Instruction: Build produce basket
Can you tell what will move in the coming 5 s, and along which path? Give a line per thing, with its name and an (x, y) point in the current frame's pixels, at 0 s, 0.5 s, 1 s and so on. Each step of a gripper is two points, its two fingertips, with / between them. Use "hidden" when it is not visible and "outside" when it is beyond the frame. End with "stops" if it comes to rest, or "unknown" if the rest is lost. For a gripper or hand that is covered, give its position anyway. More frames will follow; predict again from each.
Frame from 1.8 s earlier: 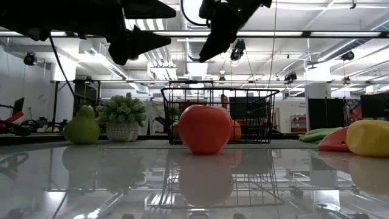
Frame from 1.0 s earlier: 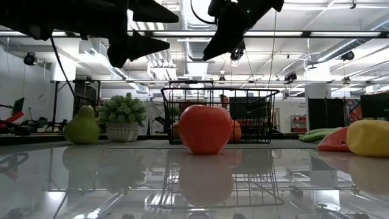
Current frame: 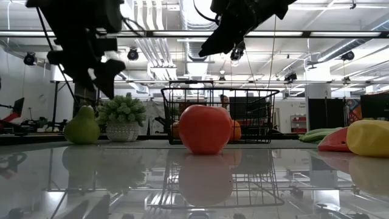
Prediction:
green pear: (82, 127) (82, 127) (84, 128) (93, 116) (139, 69) (184, 57) (200, 87) (195, 113) (190, 120) (189, 123) (188, 125)
robot's left gripper: (94, 90)/(110, 97) (83, 107)/(101, 115) (84, 116)/(98, 121) (91, 112)/(99, 115) (143, 54)/(144, 52) (190, 37)/(192, 34) (208, 77)/(211, 75) (199, 101)/(202, 101) (196, 103)/(199, 103) (195, 103)/(200, 103) (201, 63)/(204, 60)
robot's right gripper: (203, 47)/(201, 53) (204, 48)/(202, 54) (204, 48)/(202, 54) (209, 48)/(207, 55) (243, 31)/(234, 42) (257, 15)/(245, 30) (255, 21)/(244, 34) (256, 29)/(246, 42) (255, 29)/(246, 41) (255, 29)/(246, 41) (256, 14)/(247, 32)

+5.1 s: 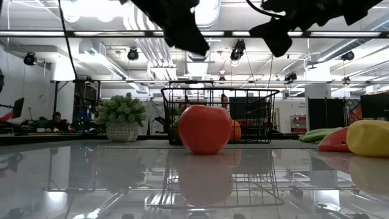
red apple: (205, 129) (205, 129) (205, 129) (203, 129) (201, 129) (199, 129) (202, 80) (211, 69) (215, 100) (213, 121) (214, 128)
robot's left gripper: (203, 53)/(206, 49) (196, 22)/(193, 14) (194, 17)/(190, 12) (187, 15)/(184, 12) (169, 15)/(164, 11) (167, 15)/(162, 10) (165, 11)/(160, 4) (165, 11)/(160, 4) (164, 14)/(159, 7) stops
robot's right gripper: (262, 6)/(251, 28) (297, 29)/(293, 58) (281, 27)/(278, 54) (238, 55)/(231, 74) (210, 108)/(208, 110) (203, 117)/(201, 118) (207, 69)/(204, 77) (221, 52)/(228, 55) (210, 96)/(218, 101) (209, 109)/(217, 113) (207, 111)/(217, 115)

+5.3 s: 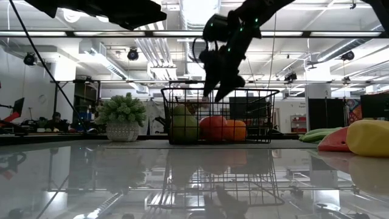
pale green celery: (346, 135) (346, 135) (346, 135) (346, 135) (346, 135) (353, 135) (348, 110) (306, 70) (255, 51) (241, 54) (237, 47)
robot's right gripper: (206, 93)/(216, 99) (214, 46)/(222, 58) (270, 70)/(281, 75) (323, 110)/(337, 105) (340, 137)/(358, 129) (343, 141)/(351, 138) (325, 112)/(326, 112) (283, 53)/(284, 53) (239, 24)/(240, 25) (234, 42)/(235, 42) (227, 14)/(227, 15)

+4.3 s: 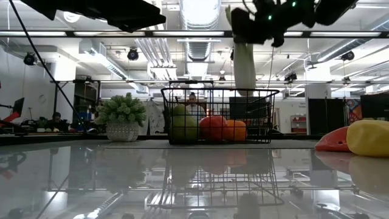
pale green celery: (243, 57) (239, 50) (235, 43) (238, 62) (242, 88) (232, 111) (232, 116) stops
robot's left gripper: (164, 18)/(158, 12) (163, 19)/(158, 14) (164, 18)/(158, 12) (163, 19)/(158, 14) (163, 19)/(158, 14) (163, 20)/(157, 15) (163, 24)/(157, 16) (146, 71)/(140, 53) outside outside outside
robot's right gripper: (235, 40)/(236, 41) (229, 28)/(229, 28) (231, 10)/(230, 12) (233, 56)/(233, 57) (233, 66)/(234, 68) (233, 64)/(234, 71) (239, 31)/(236, 41) outside/(237, 10) outside/(240, 5) outside/(242, 12) outside/(242, 13)

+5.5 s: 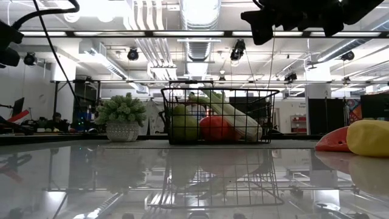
dark green avocado: hidden hidden (1, 111) (57, 89) (133, 58) (182, 37) (191, 30) (199, 23) (205, 22) stops
robot's left gripper: outside outside outside (105, 24)/(94, 22) (157, 15)/(159, 6) (180, 34)/(186, 25) (184, 28)/(190, 18) (188, 20)/(194, 8) (197, 23)/(205, 9) (196, 23)/(206, 6) (198, 22)/(206, 4)
robot's right gripper: (257, 0)/(243, 14) (258, 5)/(244, 19) (259, 7)/(245, 20) (241, 16)/(229, 27) (232, 13)/(221, 23) (226, 28)/(219, 40) (223, 24)/(218, 36) (218, 17)/(213, 29) (211, 17)/(206, 28) (210, 18)/(207, 27) (211, 21)/(207, 31)

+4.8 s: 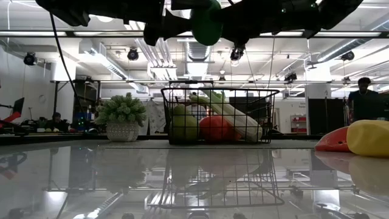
dark green avocado: (207, 22) (210, 29) (216, 46) (222, 66) (216, 82) (210, 98) (207, 108) (209, 111) (210, 113) stops
robot's left gripper: (196, 23)/(206, 5) (199, 24)/(207, 4) (187, 18)/(194, 12) (165, 19)/(171, 18) (154, 22)/(159, 18) stops
robot's right gripper: (210, 18)/(207, 28) (212, 25)/(208, 35) (219, 48)/(220, 55) (221, 67)/(226, 70) (211, 92)/(215, 95) (212, 90)/(217, 94) (206, 81)/(211, 85) (210, 95)/(212, 97) (210, 99)/(210, 100) (210, 99)/(210, 99) (223, 53)/(223, 53)

